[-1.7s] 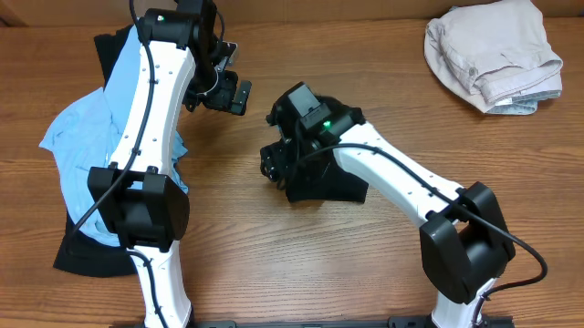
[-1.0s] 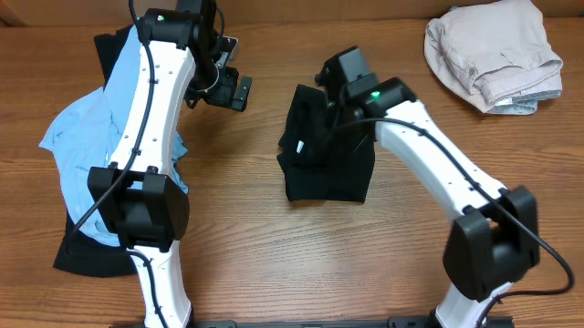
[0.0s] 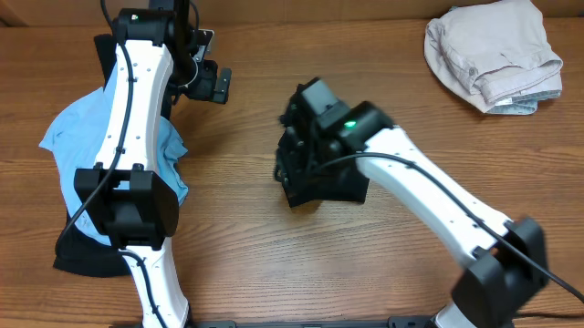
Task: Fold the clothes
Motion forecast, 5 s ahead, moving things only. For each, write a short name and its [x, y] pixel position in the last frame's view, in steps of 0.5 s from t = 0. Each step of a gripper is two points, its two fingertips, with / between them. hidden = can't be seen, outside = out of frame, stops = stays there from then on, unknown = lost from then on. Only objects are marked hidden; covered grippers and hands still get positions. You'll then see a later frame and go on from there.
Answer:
folded black garment with white tag: [326, 149] [325, 148] [326, 145] [351, 133] [380, 125] [380, 125] [380, 125] [379, 125] [379, 123] [391, 84] [531, 13]
robot's right gripper: [277, 178]/[297, 174] [331, 203]/[356, 203] [349, 178]/[374, 181] [404, 140]/[431, 150] [379, 109]/[413, 114] [358, 149]/[398, 138] [347, 148]/[383, 134] [357, 145]/[373, 139] [365, 142]/[366, 142] [392, 80]/[394, 79] outside

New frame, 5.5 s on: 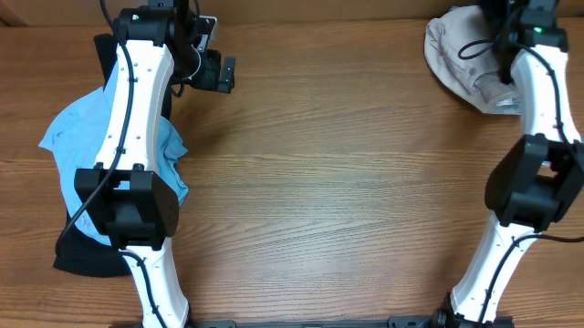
folded black garment with white tag: [514, 11] [500, 37] stops
robot's left gripper: [191, 78]/[233, 83] [191, 78]/[233, 82] [191, 79]/[233, 83] [191, 79]/[233, 83] [191, 79]/[233, 83] [191, 79]/[234, 83] [191, 79]/[233, 83] [191, 79]/[234, 83] [191, 79]/[234, 83] [191, 79]/[233, 83] [182, 64]/[231, 72]
robot's right gripper: [521, 30]/[523, 30] [451, 41]/[499, 36] outside outside outside [430, 80]/[497, 55] [402, 184]/[455, 164] [395, 195]/[443, 176] [393, 198]/[440, 180] stops

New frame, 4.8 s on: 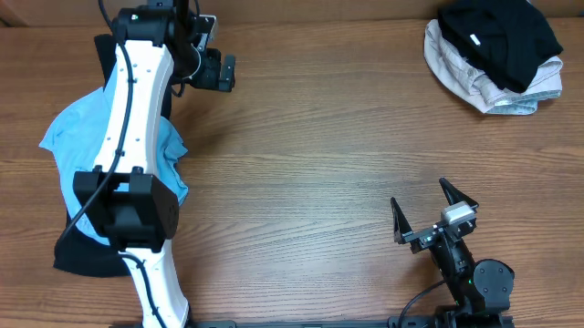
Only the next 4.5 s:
robot's left gripper: [192, 77]/[235, 81] [125, 77]/[189, 86] [140, 153]/[198, 160] [151, 173]/[204, 177] [158, 192]/[207, 194] stops

